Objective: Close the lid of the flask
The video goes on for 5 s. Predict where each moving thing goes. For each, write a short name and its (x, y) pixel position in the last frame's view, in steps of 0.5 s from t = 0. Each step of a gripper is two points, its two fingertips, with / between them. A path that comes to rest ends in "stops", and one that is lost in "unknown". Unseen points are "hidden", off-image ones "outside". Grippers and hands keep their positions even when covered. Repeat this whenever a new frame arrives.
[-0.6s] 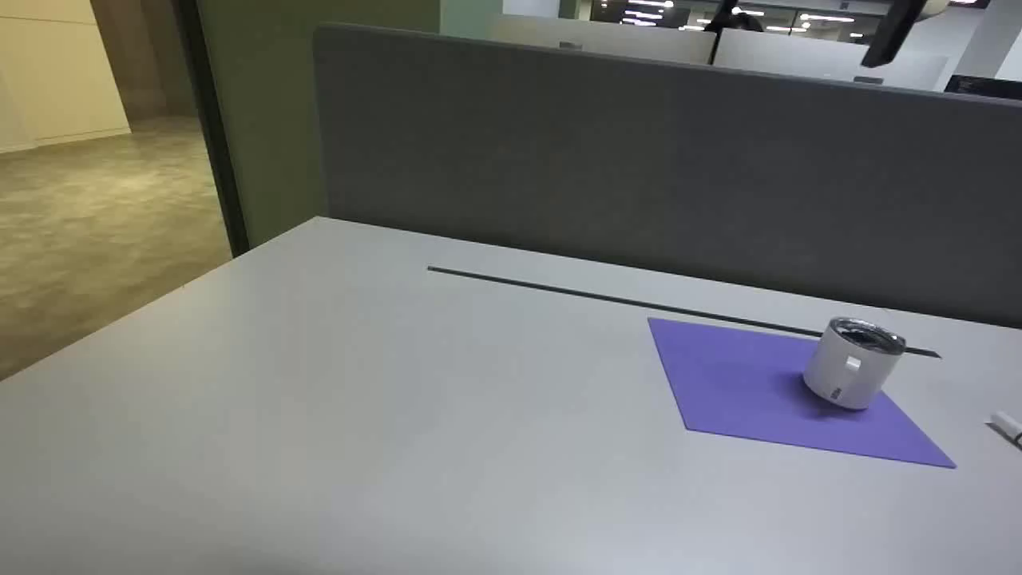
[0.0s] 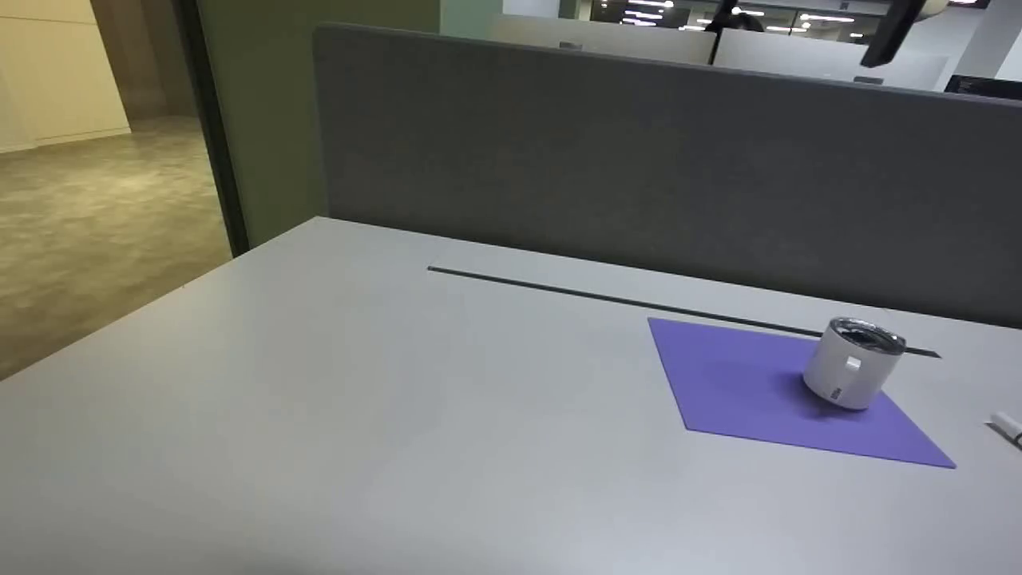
black robot gripper: (711, 34)/(874, 64) (842, 46)/(929, 61) (973, 57)/(985, 59) outside outside outside outside (915, 189)/(923, 191) (892, 242)/(900, 244) (901, 251)/(909, 252) (910, 267)/(918, 268)

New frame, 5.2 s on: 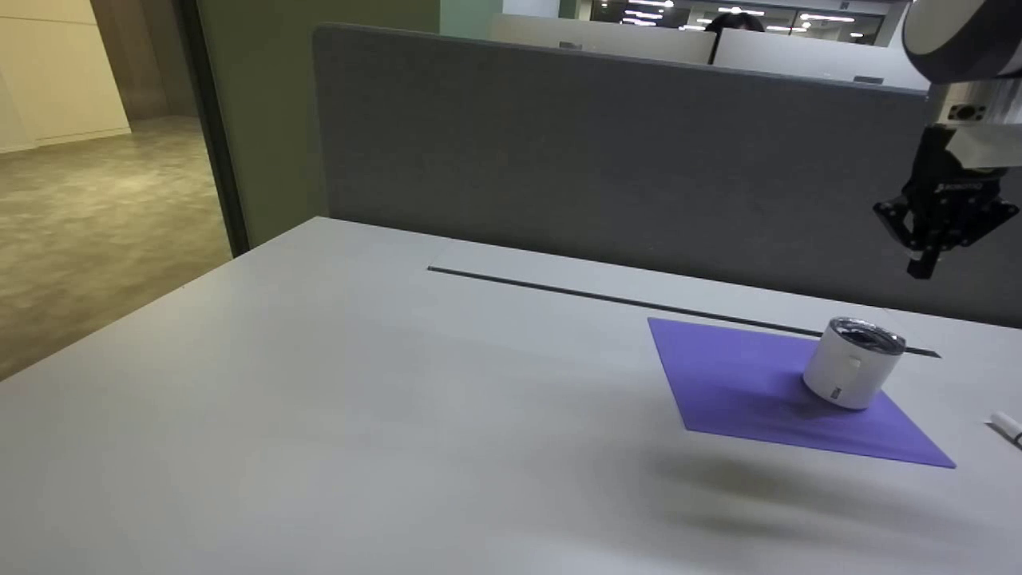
black robot gripper: (915, 276)/(923, 278) (906, 324)/(914, 325) (883, 340)/(891, 342) (876, 339)/(884, 340) (872, 339)/(880, 340) (868, 337)/(876, 339) (859, 335)/(867, 337) (847, 310)/(855, 313) (857, 283)/(882, 288) (868, 260)/(914, 267) (877, 254)/(956, 260)

